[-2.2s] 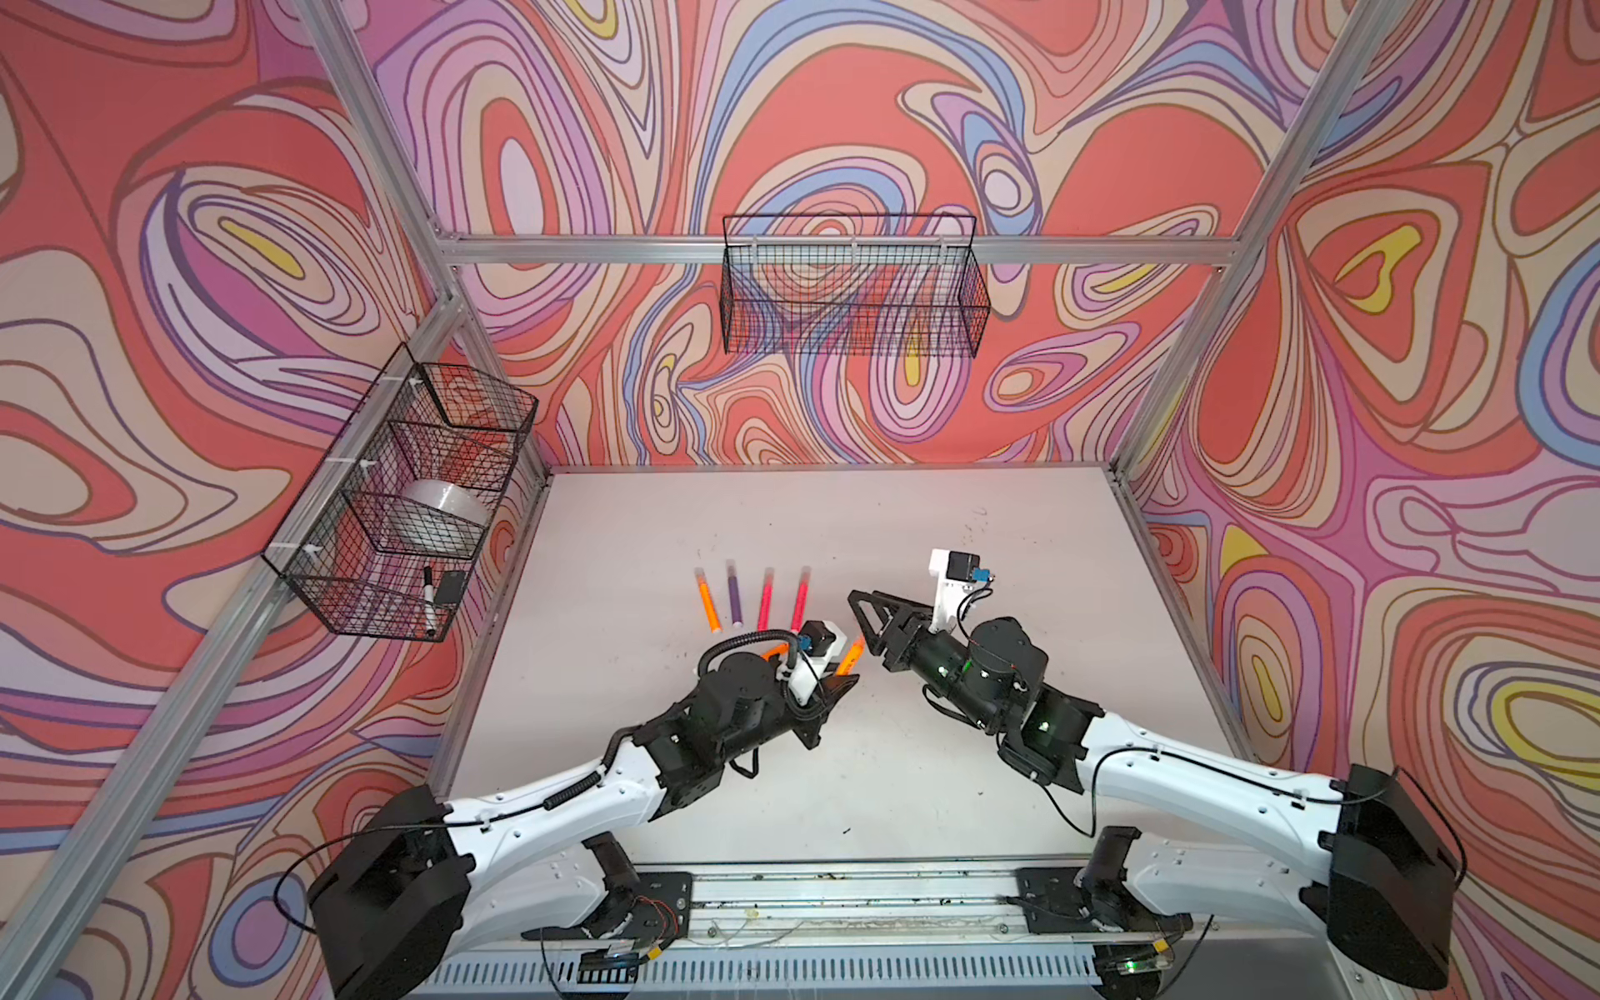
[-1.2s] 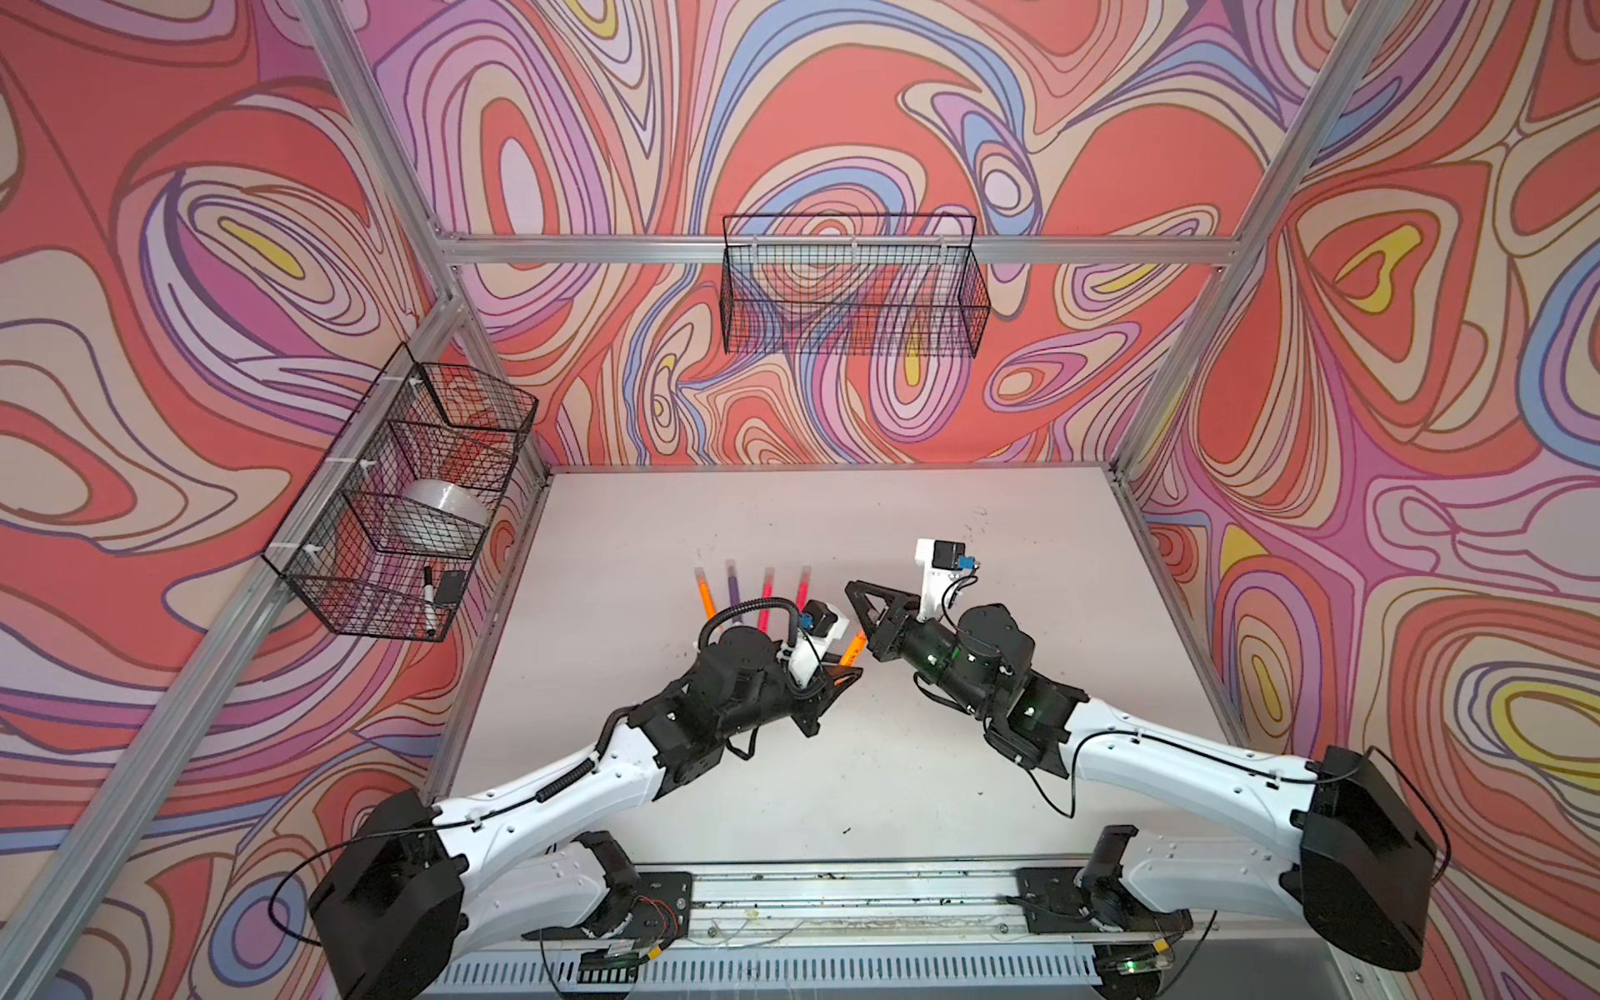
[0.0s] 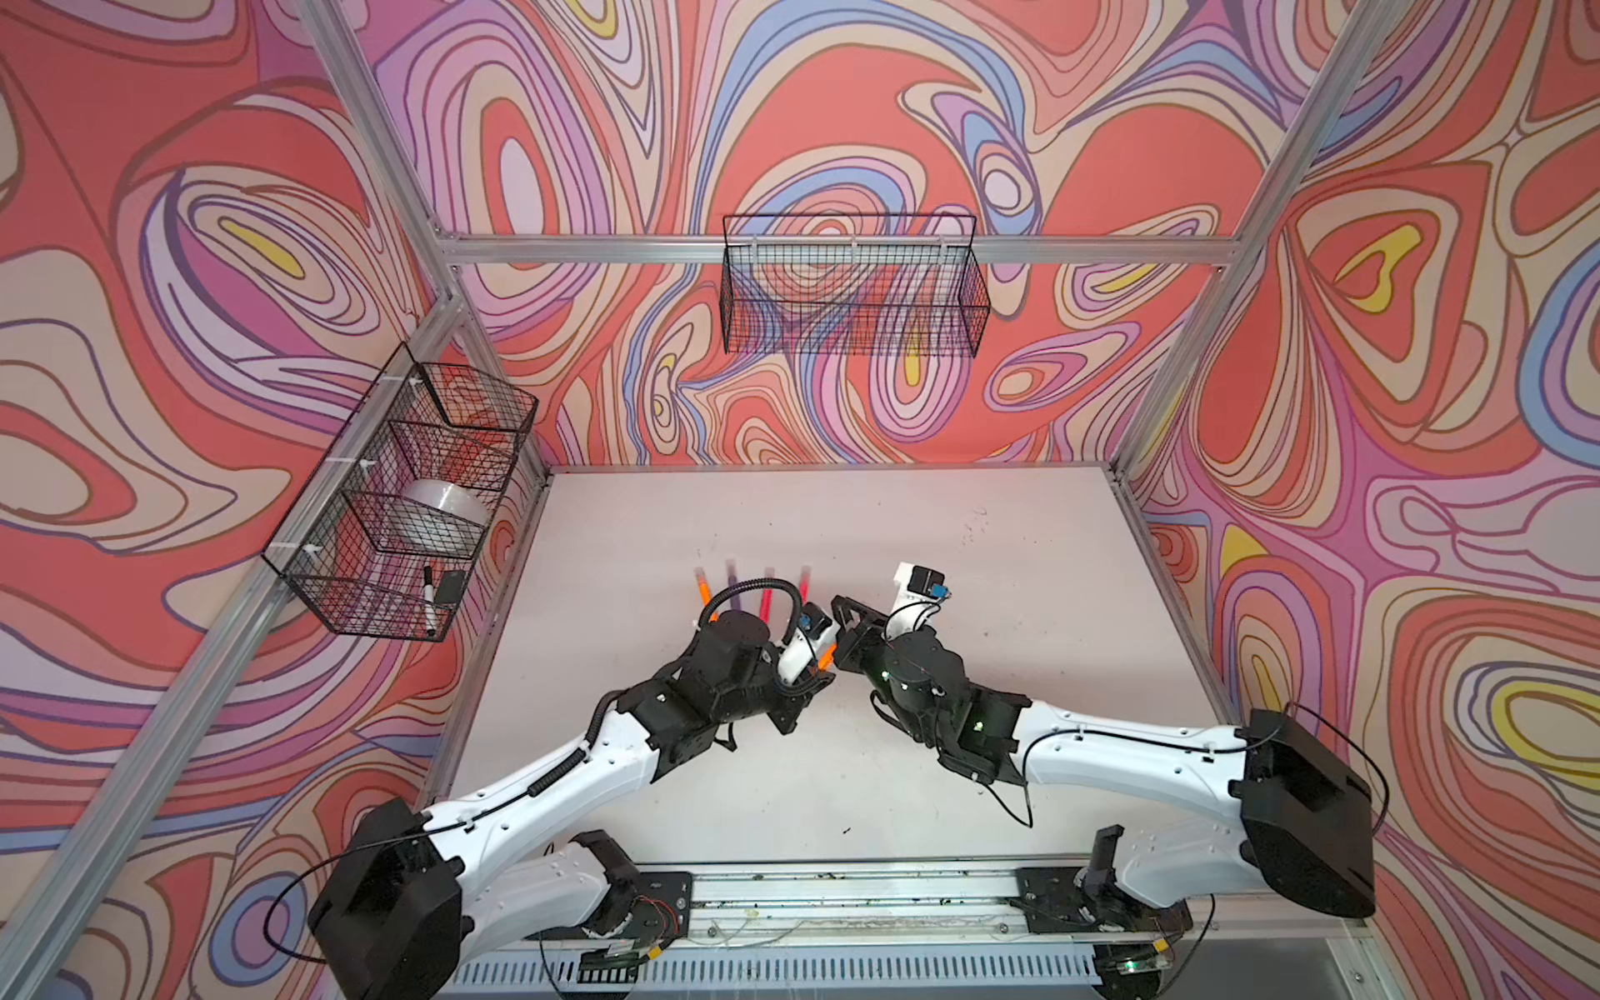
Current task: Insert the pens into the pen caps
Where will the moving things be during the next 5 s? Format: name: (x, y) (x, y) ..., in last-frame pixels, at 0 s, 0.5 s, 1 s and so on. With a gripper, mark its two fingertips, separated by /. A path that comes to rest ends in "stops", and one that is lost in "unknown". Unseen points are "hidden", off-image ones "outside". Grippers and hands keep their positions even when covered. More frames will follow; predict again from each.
orange pen: (825, 657) (808, 607) (843, 575) hidden hidden hidden (832, 607) stops
orange pen: hidden hidden (763, 660) (763, 660) (763, 660) hidden hidden (768, 672) (785, 671) (822, 637) (827, 634)
robot's left gripper: (823, 664)/(829, 670) (802, 622)/(809, 626) (831, 605)/(838, 607) (831, 614)/(837, 616) (814, 607)/(843, 617) (769, 623)/(806, 636) (755, 651)/(790, 661) (773, 664)/(788, 668) (780, 675)/(787, 677) (824, 645)/(830, 648) (829, 642)/(835, 646)
robot's right gripper: (834, 604)/(838, 605) (889, 622)/(908, 627) (922, 631)/(946, 639) (928, 632)/(951, 639) (928, 631)/(953, 639) (910, 631)/(935, 638) (905, 630)/(928, 637) (906, 629)/(930, 636) (906, 628)/(930, 635) (845, 632)/(866, 636) (839, 630)/(854, 634)

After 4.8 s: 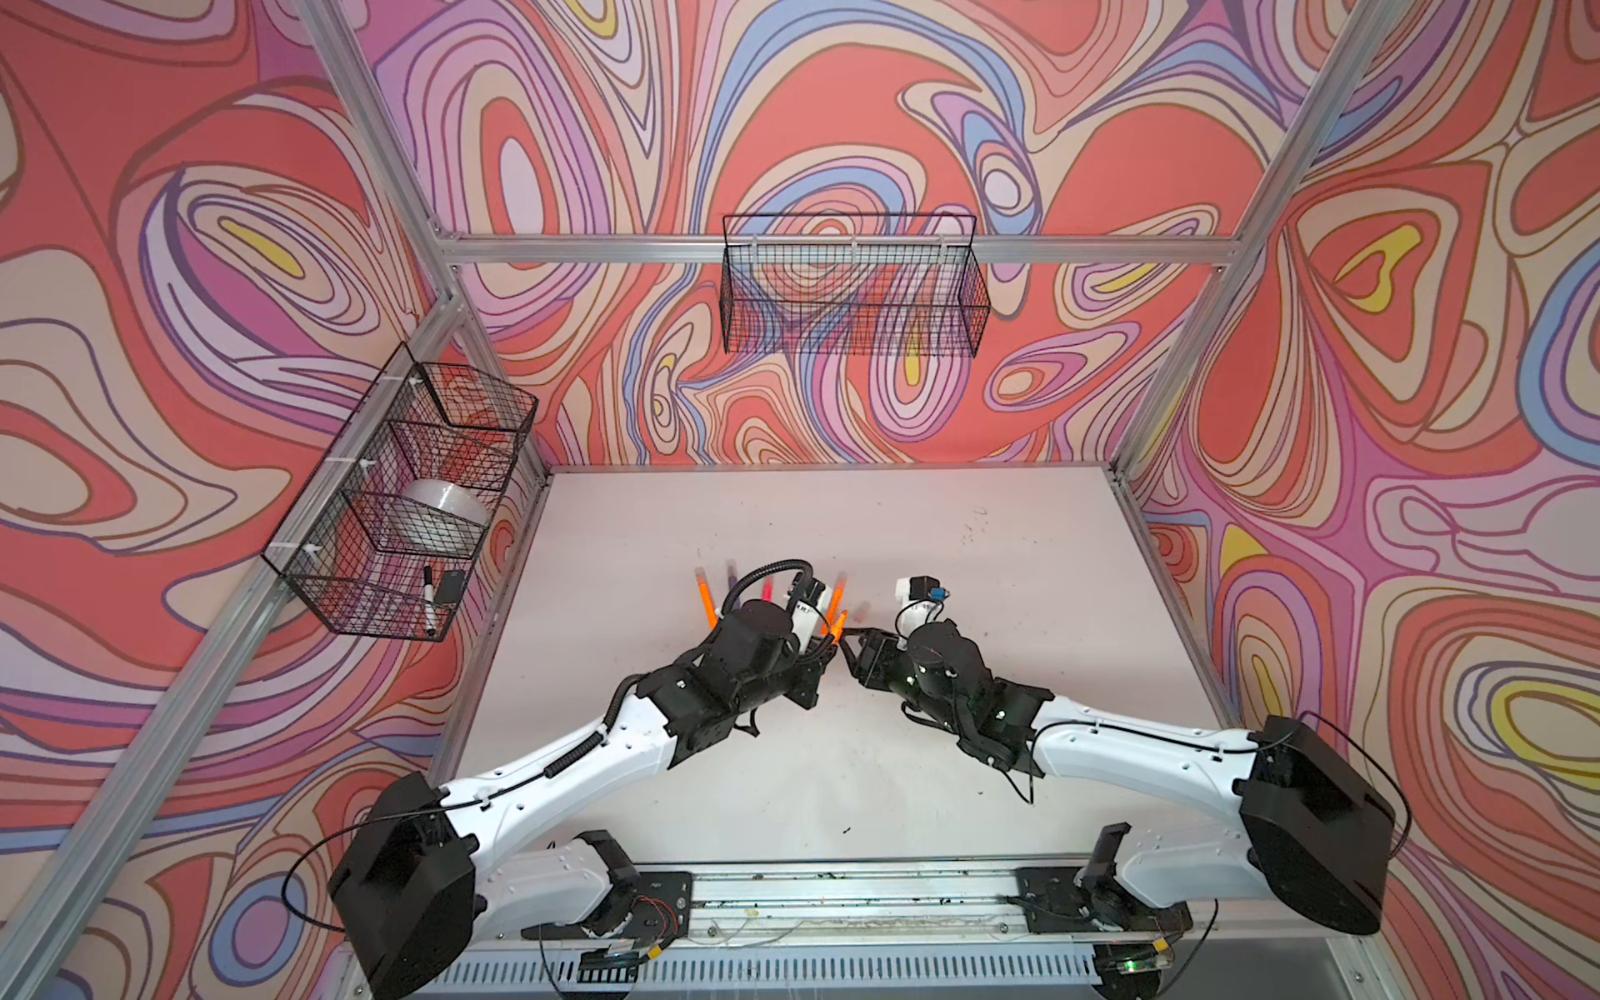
orange pen: (830, 635) (825, 633) (824, 637) (823, 640) (821, 638) (794, 615) (770, 611) (763, 611) (764, 613) (775, 619) (814, 635)
robot's left gripper: (828, 647)/(835, 650) (821, 643)/(828, 646) (831, 646)/(837, 650) (825, 643)/(843, 653) (827, 647)/(840, 654) (785, 625)/(792, 627) (764, 626)/(772, 628) (764, 630)/(772, 631) (766, 631)/(774, 633) (773, 635)/(780, 637) (840, 671)/(846, 675)
robot's right gripper: (838, 633)/(857, 637) (843, 623)/(857, 628) (825, 623)/(837, 627) (827, 620)/(831, 622) (822, 619)/(826, 620) (821, 624)/(844, 632) (849, 584)/(874, 593) (855, 604)/(876, 608) (859, 606)/(872, 607) (865, 608)/(870, 609) (907, 588)/(912, 590)

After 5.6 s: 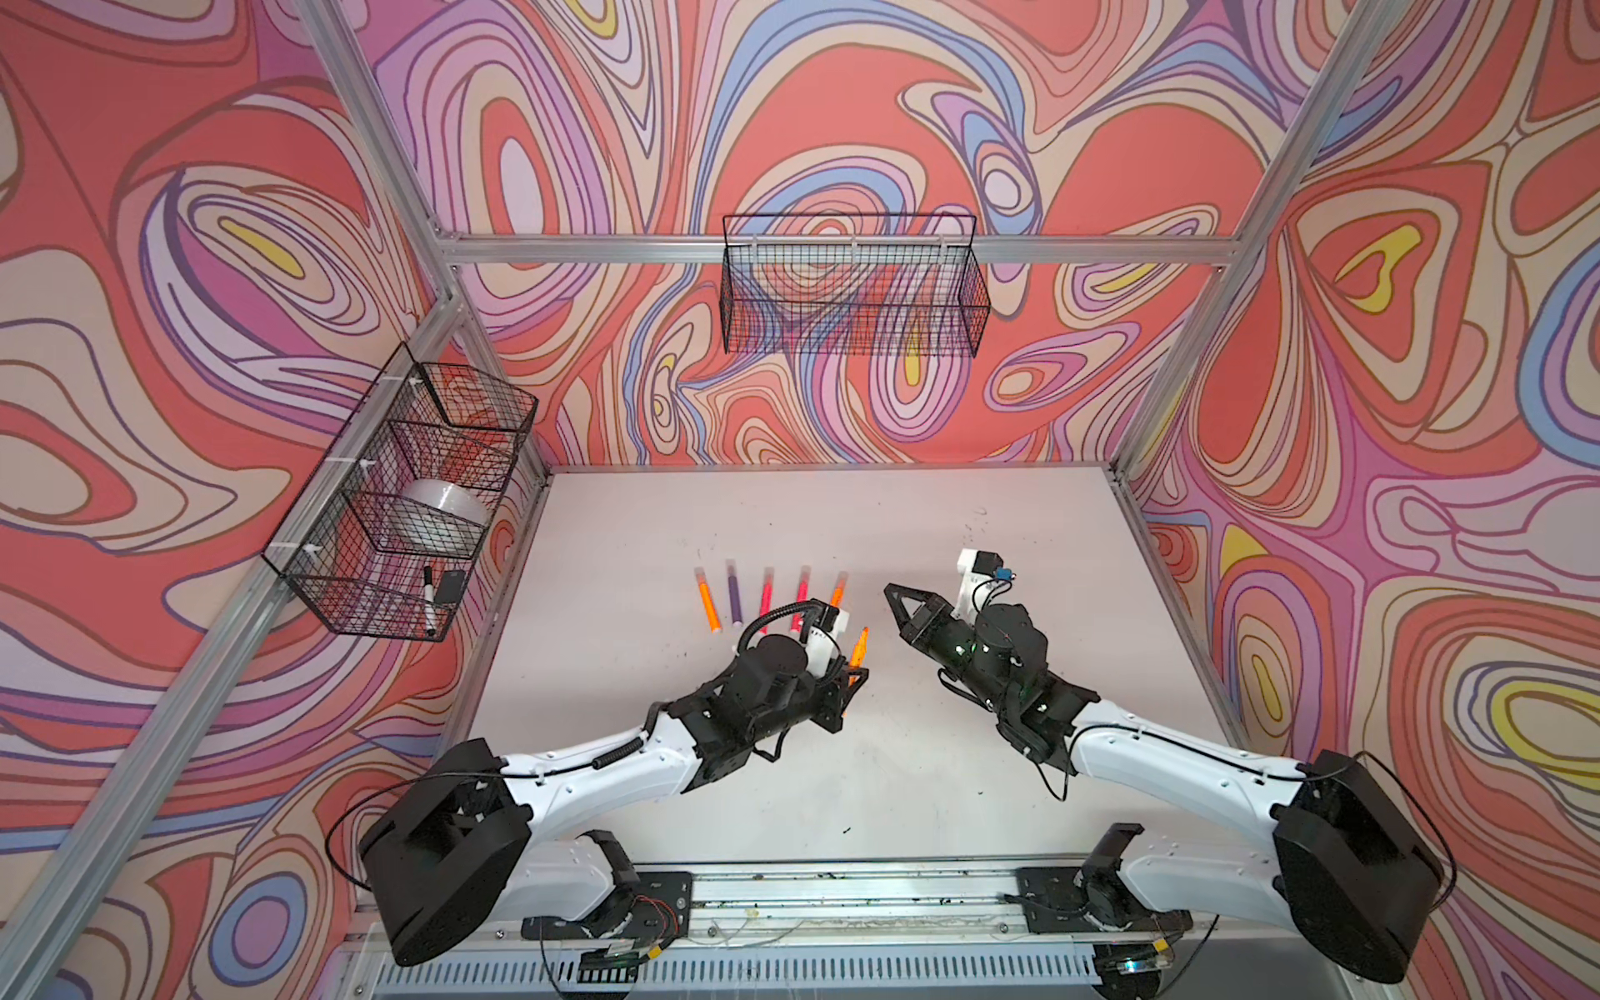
orange pen: (857, 652) (859, 652) (856, 650) (850, 648) (846, 649) (847, 656) (849, 652) (850, 657) (845, 662) (832, 661) (820, 660)
translucent pen cap: (890, 595) (872, 601) (866, 607) (860, 611) (856, 616) (857, 619) (861, 624) hidden hidden hidden hidden
robot's left gripper: (859, 670)/(866, 674) (862, 668)/(869, 671) (860, 666)/(866, 669) (855, 660)/(861, 663) (850, 658)/(857, 661) (860, 649)/(867, 653) (857, 651)/(864, 655) (856, 666)/(862, 672) (854, 667)/(860, 672) (847, 665)/(852, 670) (820, 654)/(826, 660)
robot's right gripper: (888, 588)/(891, 590) (870, 598)/(872, 600) (862, 602)/(865, 604) (857, 605)/(859, 607) (853, 607)/(856, 608) (843, 623)/(858, 623) (881, 614)/(898, 612) (847, 595)/(861, 596) (842, 598)/(845, 598) (833, 595)/(836, 595) (816, 597)/(820, 598)

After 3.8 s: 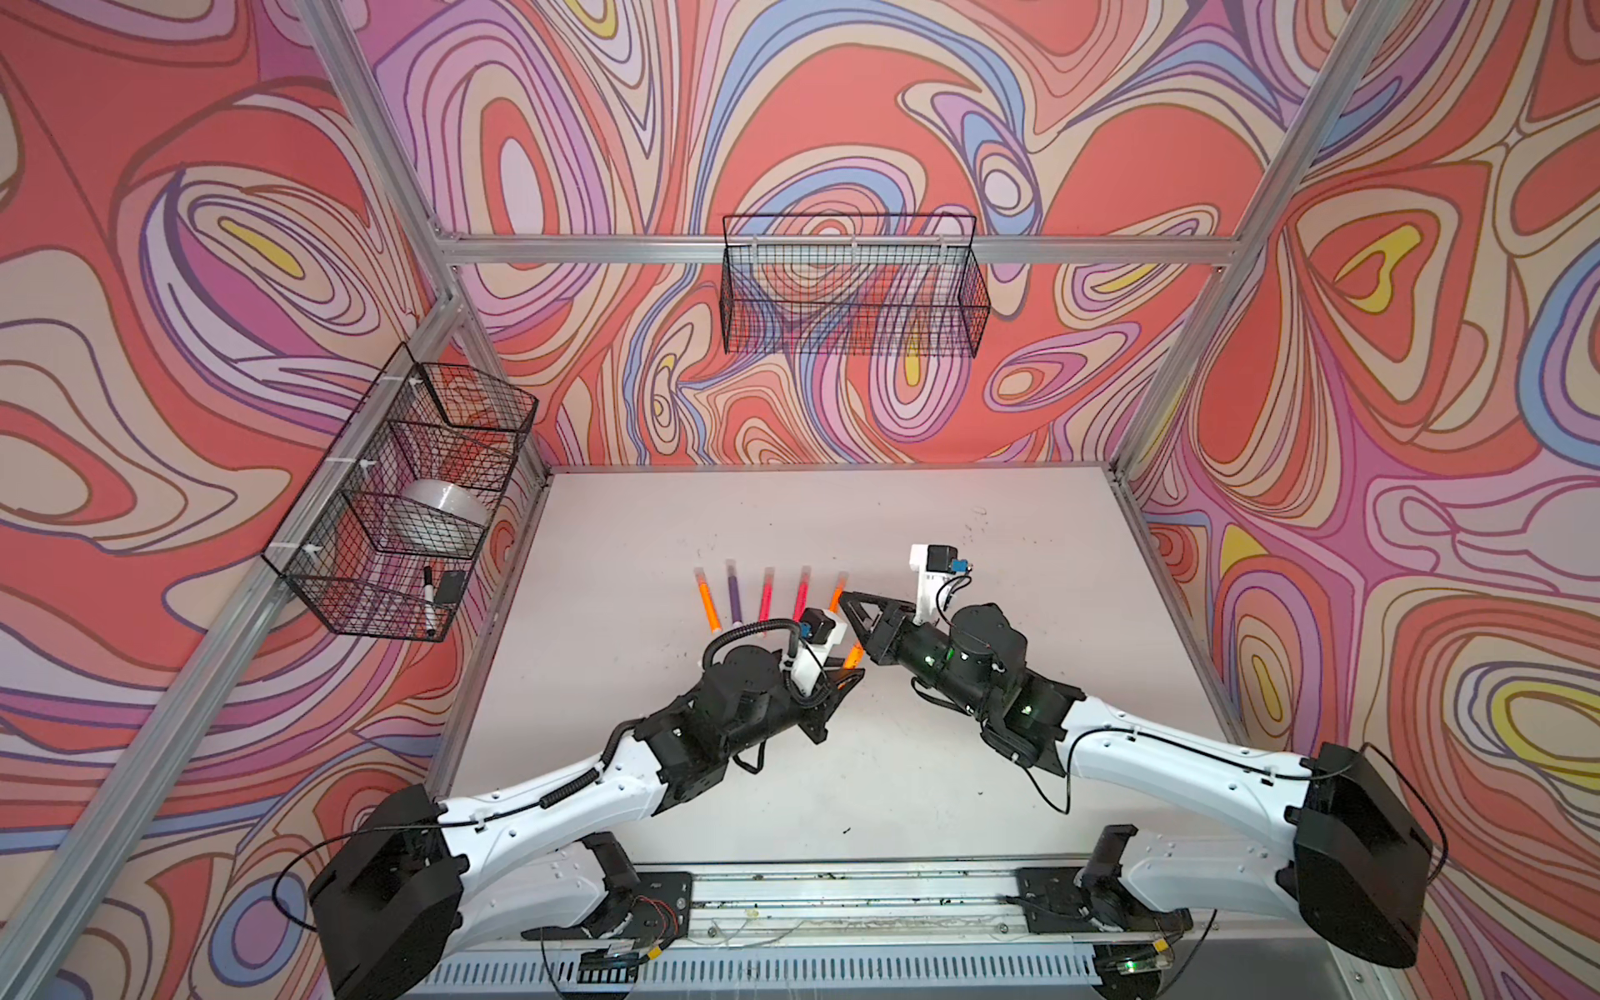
orange pen: (850, 662) (837, 662) (825, 661) (812, 660) (806, 676) (796, 636) (820, 606) hidden hidden (865, 618) (865, 618)
translucent pen cap: hidden hidden hidden hidden (828, 647) (811, 611) (828, 587) hidden hidden hidden (880, 595)
robot's left gripper: (856, 666)/(862, 672) (850, 665)/(856, 671) (833, 663)/(838, 669) (811, 656)/(817, 661) (815, 667)/(818, 671) (799, 621)/(804, 624) (817, 614)/(824, 616) (862, 620)/(868, 622) (864, 615)/(875, 620) (802, 559)/(861, 582) (587, 633)/(648, 622)
robot's right gripper: (842, 596)/(849, 596) (840, 600)/(843, 600) (822, 598)/(825, 598) (815, 604)/(819, 605) (820, 607)/(823, 608) (791, 633)/(812, 634) (901, 598)/(950, 614) (925, 601)/(972, 607) (916, 594)/(979, 592) (991, 536)/(1054, 544) (1003, 586)/(1060, 589)

